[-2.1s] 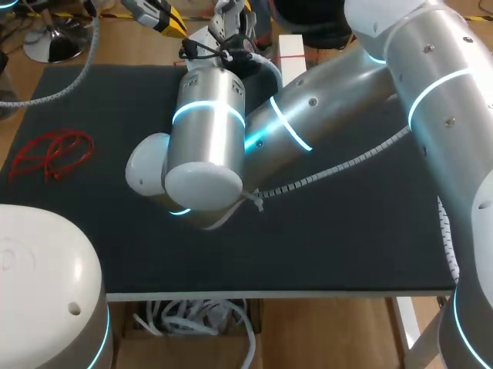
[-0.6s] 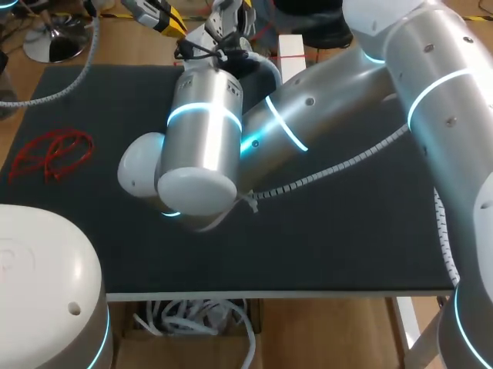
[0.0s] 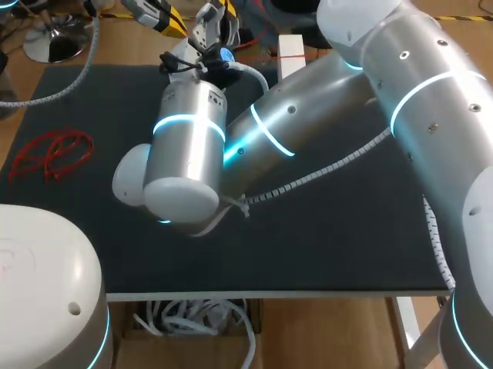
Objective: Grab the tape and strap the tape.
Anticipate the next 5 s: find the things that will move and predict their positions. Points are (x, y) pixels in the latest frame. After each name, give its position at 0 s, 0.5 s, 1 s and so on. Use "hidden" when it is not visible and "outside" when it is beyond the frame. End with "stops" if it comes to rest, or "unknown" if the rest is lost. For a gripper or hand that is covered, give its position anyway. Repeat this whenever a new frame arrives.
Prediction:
red strap: (248, 40) (246, 40) (245, 40) (244, 40) (242, 41) (240, 42) (238, 42) (238, 43) (238, 44) stops
robot's right gripper: outside (220, 2) (218, 3) (214, 5) (211, 7) (208, 12) (205, 15) (203, 15) (202, 17) (221, 11) outside

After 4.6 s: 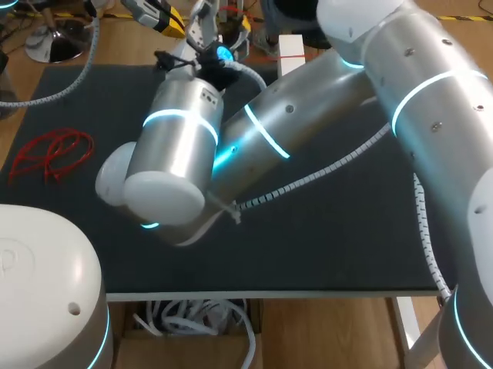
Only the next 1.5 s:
red strap: (237, 44) (233, 44) (229, 44) (225, 45)
robot's left gripper: (181, 28) (181, 28) (181, 28) (145, 43)
robot's right gripper: (226, 7) outside outside outside

